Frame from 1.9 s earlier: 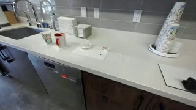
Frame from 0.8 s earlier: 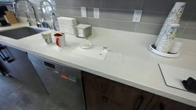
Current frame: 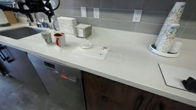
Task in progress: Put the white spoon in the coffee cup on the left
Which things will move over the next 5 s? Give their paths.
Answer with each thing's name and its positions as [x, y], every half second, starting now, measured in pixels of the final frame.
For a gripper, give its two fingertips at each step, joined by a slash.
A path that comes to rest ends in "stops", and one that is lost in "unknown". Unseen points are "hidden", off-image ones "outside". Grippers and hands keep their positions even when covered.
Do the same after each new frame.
white plastic spoon: [59, 33] [59, 33] [59, 33] [59, 33] [59, 33] [59, 33] [59, 33] [59, 33] [59, 33] [58, 31] [54, 26]
gripper: [50, 22]/[34, 22] [56, 23]/[41, 24] [56, 23]/[41, 24] [59, 25]/[45, 27] [65, 29]/[54, 32] [67, 31]/[57, 34] [67, 34]/[59, 36] [68, 35]/[61, 37] [65, 36]/[63, 37] [63, 34]/[62, 34] [59, 28]/[58, 28]

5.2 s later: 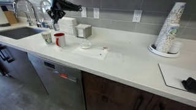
white plastic spoon: [51, 23] [45, 21] [43, 23] [43, 26] [45, 29] [46, 31] [46, 34] [46, 36] stops
gripper: [56, 24]/[54, 24] [47, 19]/[46, 19] [43, 21]/[41, 21] [45, 24]/[43, 24] [46, 26]/[44, 26] [47, 28]/[45, 28] [46, 31]/[44, 31] [48, 25]/[39, 25] [48, 16]/[37, 15] [47, 13]/[37, 12] [46, 11]/[36, 10]

